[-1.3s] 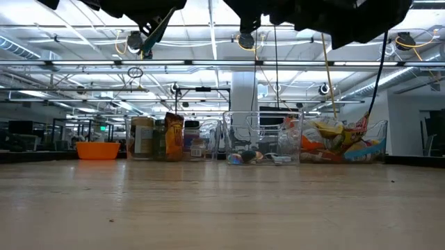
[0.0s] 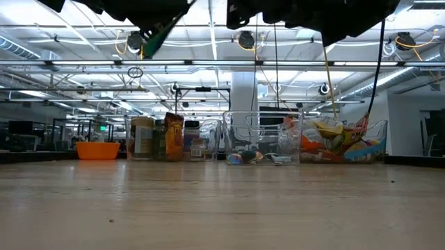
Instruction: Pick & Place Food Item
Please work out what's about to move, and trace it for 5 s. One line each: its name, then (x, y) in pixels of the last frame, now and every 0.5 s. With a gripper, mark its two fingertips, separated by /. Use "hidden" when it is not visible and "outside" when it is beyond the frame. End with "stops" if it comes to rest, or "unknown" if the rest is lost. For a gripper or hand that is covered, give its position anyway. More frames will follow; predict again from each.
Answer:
green-handled brush: (168, 29) (206, 36) (242, 70) (253, 109) (252, 124) (251, 139) (251, 147) (251, 150) (252, 154) stops
robot's left gripper: (186, 7)/(184, 3) (198, 10)/outside (197, 10)/outside (197, 12)/outside (196, 18)/outside (195, 21)/outside (195, 21)/outside (195, 20)/outside outside (100, 2)/outside (95, 13)/outside
robot's right gripper: outside outside (256, 25)/(256, 25) (257, 92)/(257, 92) (255, 119)/(255, 119) (254, 122)/(255, 122) (253, 110)/(255, 111) (267, 60)/(269, 65) (305, 7)/(304, 17) (324, 36)/(321, 45) (333, 30)/(327, 40)

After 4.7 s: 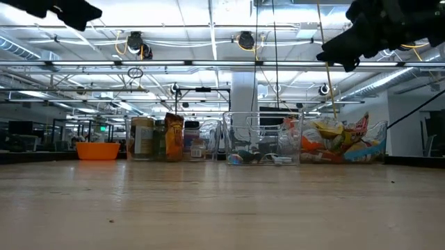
robot's left gripper: (103, 12)/outside (94, 24)/(73, 8) (104, 43)/(88, 30) (106, 50)/(92, 38) stops
robot's right gripper: (323, 41)/(319, 50) (342, 19)/(335, 30) (343, 34)/(336, 44) (343, 50)/(336, 58) (344, 65)/(337, 72) stops

